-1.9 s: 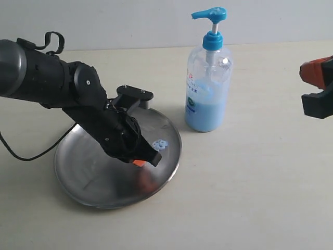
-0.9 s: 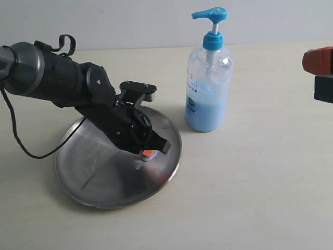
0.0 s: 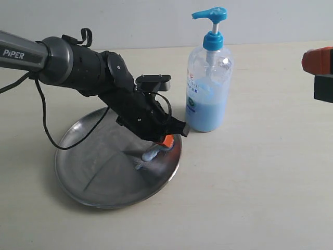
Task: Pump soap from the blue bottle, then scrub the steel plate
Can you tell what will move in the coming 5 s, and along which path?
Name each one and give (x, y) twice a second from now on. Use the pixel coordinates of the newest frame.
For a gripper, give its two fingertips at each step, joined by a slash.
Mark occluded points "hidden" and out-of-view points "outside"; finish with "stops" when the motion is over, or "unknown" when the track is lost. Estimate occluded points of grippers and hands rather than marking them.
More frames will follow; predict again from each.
robot's left gripper: (175, 145)/(175, 145) (162, 152)/(162, 152) (149, 158)/(150, 158) (157, 157)/(157, 157) (165, 153)/(165, 153) (171, 143)/(171, 144) (172, 137)/(173, 137) (157, 146)/(157, 146) (155, 159)/(156, 159) (171, 145)/(171, 146) (159, 146)/(159, 146)

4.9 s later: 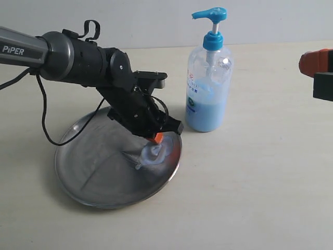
robot's left gripper: (163, 143)/(163, 143) (157, 162)/(157, 162) (173, 151)/(173, 151) (161, 143)/(162, 143) (149, 159)/(149, 159) (161, 163)/(162, 163) (163, 141)/(164, 141) (156, 157)/(156, 157) (165, 144)/(165, 145) (162, 153)/(162, 153) (174, 156)/(174, 156)

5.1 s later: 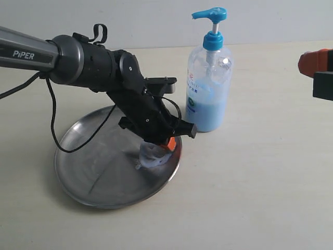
robot's left gripper: (176, 151)/(176, 151) (162, 139)/(163, 139) (148, 156)/(148, 156) (162, 159)/(162, 159) (160, 142)/(160, 142) (156, 106)/(157, 107) (137, 94)/(138, 94) (105, 110)/(106, 110) (49, 122)/(50, 123) outside outside
robot's right gripper: (301, 63)/(301, 63) (301, 63)/(301, 63) (301, 63)/(301, 63) (301, 63)/(301, 63) (301, 63)/(301, 63) (301, 63)/(301, 63) (304, 67)/(304, 67) (305, 68)/(305, 68) (310, 66)/(311, 66) outside outside

